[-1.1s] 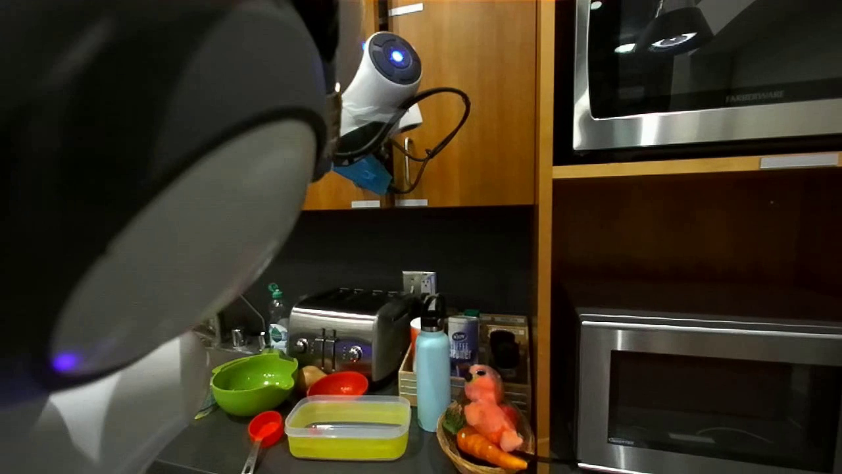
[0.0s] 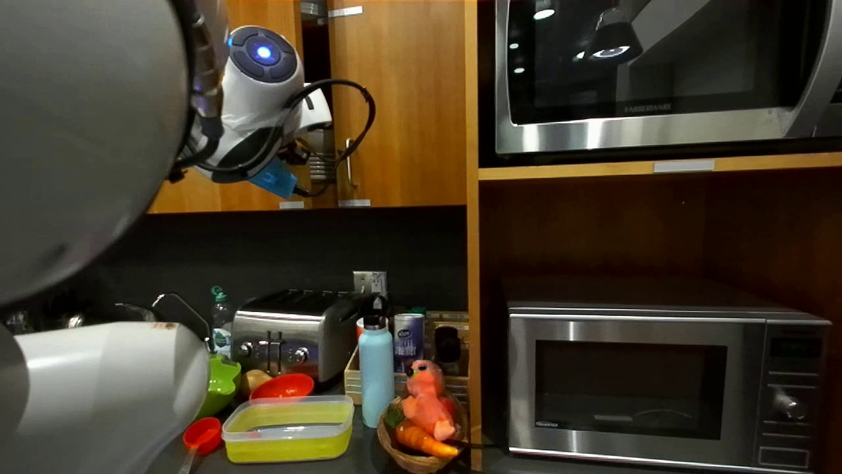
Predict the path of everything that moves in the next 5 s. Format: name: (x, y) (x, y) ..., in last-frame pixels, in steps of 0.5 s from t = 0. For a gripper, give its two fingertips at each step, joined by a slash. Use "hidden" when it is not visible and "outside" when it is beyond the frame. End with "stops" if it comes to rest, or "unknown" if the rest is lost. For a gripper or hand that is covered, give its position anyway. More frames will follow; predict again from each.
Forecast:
wooden cabinet door: (255, 95) (210, 96) (173, 97) (161, 97) (151, 97) (140, 97) (128, 98) (114, 99) (101, 99) (88, 100) (47, 103)
gripper: (280, 162)/(269, 157) (213, 162)/(201, 156) (175, 160)/(152, 147) (161, 158)/(116, 127) (147, 157)/(100, 122) (135, 156)/(87, 120) (121, 155)/(72, 119) (102, 154)/(52, 117) (86, 153)/(36, 115) (72, 152)/(22, 113) outside

